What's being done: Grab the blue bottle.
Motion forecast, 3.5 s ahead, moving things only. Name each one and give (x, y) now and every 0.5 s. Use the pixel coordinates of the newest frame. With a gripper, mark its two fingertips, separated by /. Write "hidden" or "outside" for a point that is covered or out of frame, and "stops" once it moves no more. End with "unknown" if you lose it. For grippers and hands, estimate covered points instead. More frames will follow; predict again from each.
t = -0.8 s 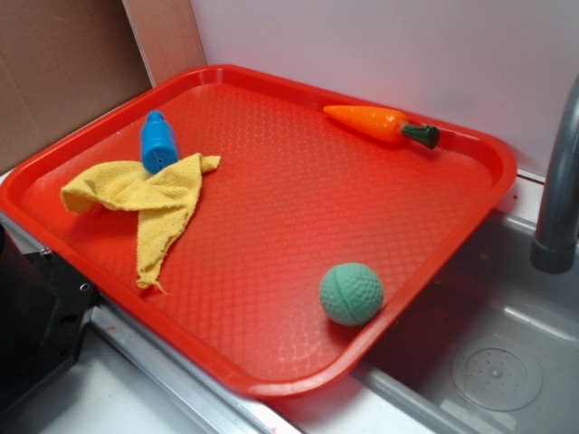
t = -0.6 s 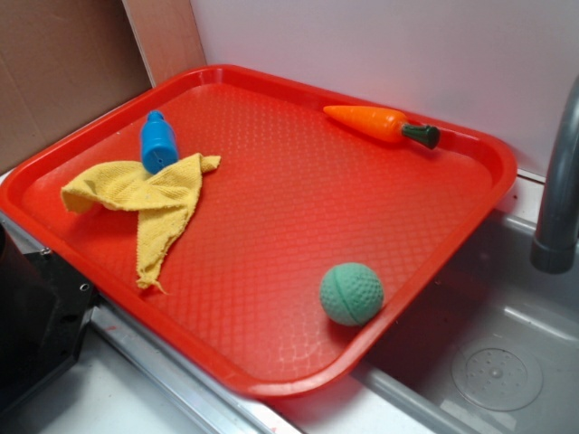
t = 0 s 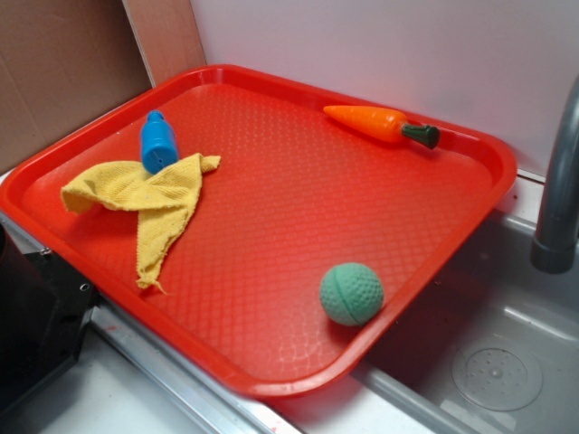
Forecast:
blue bottle: (158, 144) (158, 144) (158, 144) (158, 144) (158, 144) (157, 147) (155, 121) (163, 79)
robot's right gripper: outside (20, 8)/outside (73, 62)/(149, 40) (121, 112)/(187, 91) (135, 149)/(198, 133) (146, 165)/(195, 152) (145, 143)/(196, 140) (155, 84)/(204, 94)

